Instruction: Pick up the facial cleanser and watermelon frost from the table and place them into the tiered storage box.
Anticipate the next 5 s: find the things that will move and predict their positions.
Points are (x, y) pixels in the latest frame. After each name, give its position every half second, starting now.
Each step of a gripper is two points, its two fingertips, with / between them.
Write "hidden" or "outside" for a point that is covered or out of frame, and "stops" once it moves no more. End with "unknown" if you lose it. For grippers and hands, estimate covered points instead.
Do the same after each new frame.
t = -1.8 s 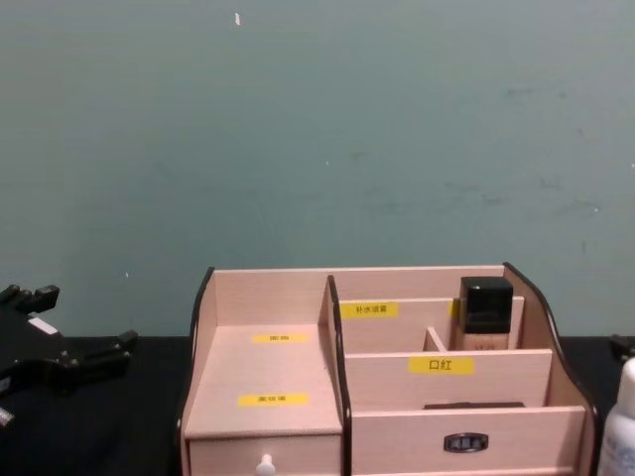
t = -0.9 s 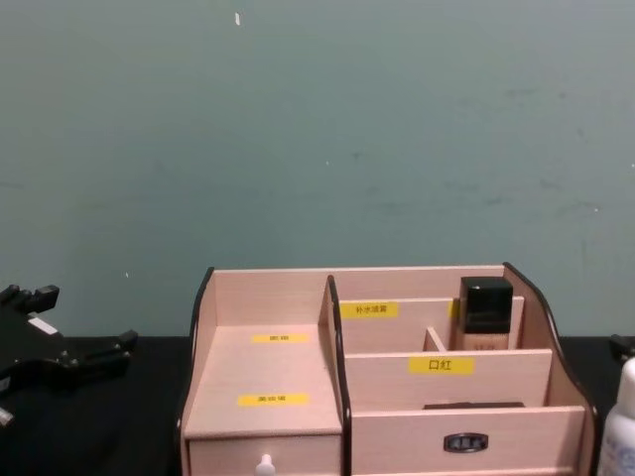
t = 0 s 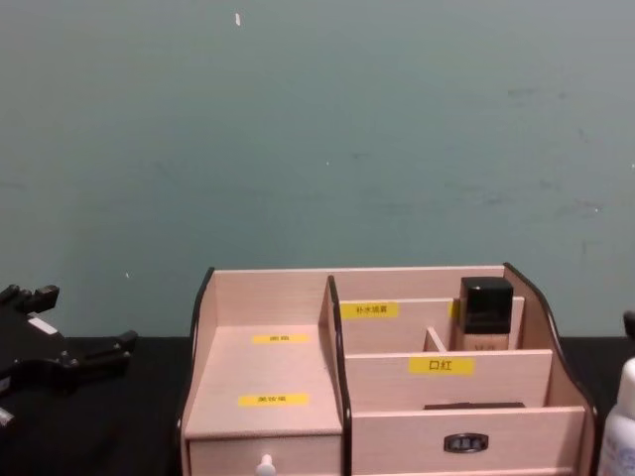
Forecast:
white spray bottle: (622, 444) (622, 444) (622, 444) (622, 444) (622, 444) (622, 444) (622, 444) (623, 444) (625, 444) (627, 443) (609, 388)
robot's right gripper: (633, 323)/outside outside outside outside outside outside (631, 474)/outside (603, 469)/outside (610, 463)/outside (619, 453)/outside (615, 408)/outside

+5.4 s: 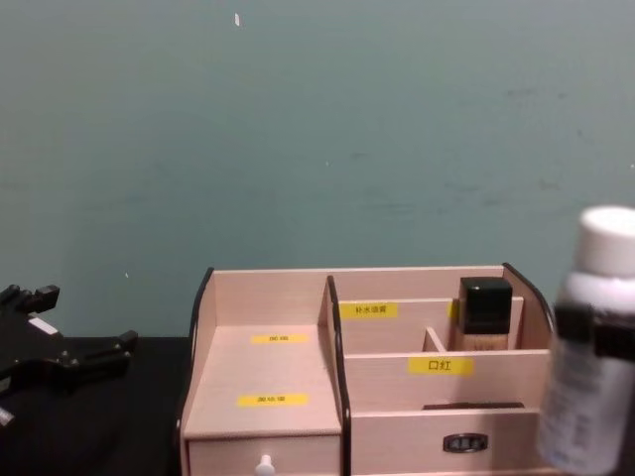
white spray bottle: (594, 343) (506, 268) (440, 228) (410, 241) (406, 263) (403, 286) (403, 310) (404, 316) stops
robot's right gripper: (563, 315)/(604, 282) (467, 225)/(509, 199) (397, 202)/(439, 180) (380, 218)/(421, 197) (372, 231)/(412, 212) (375, 261)/(414, 242) (376, 288)/(413, 269) (373, 288)/(417, 266) (376, 269)/(437, 238) (425, 280)/(496, 237) (493, 424)/(574, 360)

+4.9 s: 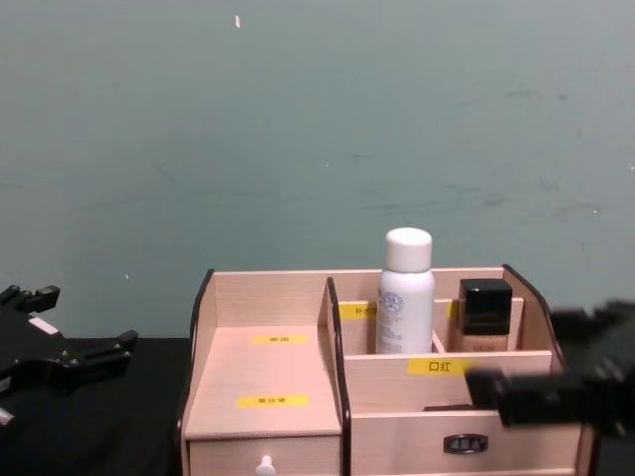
robot's right gripper: (480, 389)/(560, 329) outside outside outside outside outside outside outside outside outside outside/(470, 448)

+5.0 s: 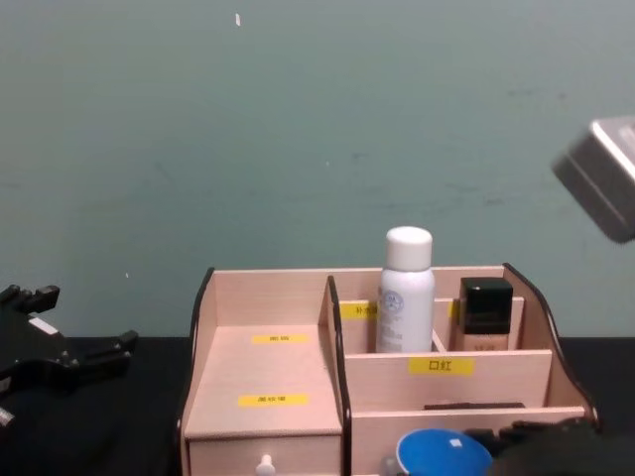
clear jar with blue lid: (440, 472) (423, 439) (364, 391) (299, 356) (277, 347) (275, 350) (267, 353) (262, 354) stops
robot's right gripper: outside/(470, 448) (396, 443)/(457, 400) (337, 378)/(399, 343) (258, 335)/(321, 304) (249, 325)/(308, 296) (244, 335)/(302, 307) (240, 338)/(307, 305) (235, 301)/(317, 262) (277, 162)/(368, 118) (482, 119)/(579, 82) (603, 208)/outside

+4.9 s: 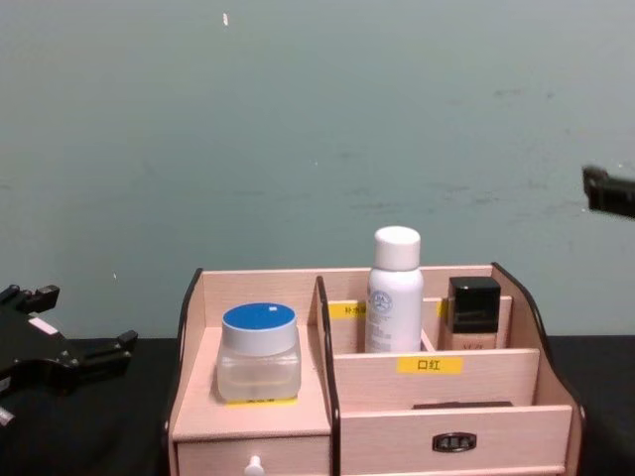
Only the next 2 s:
robot's right gripper: (595, 184)/outside (602, 264)/outside (603, 258)/outside stops

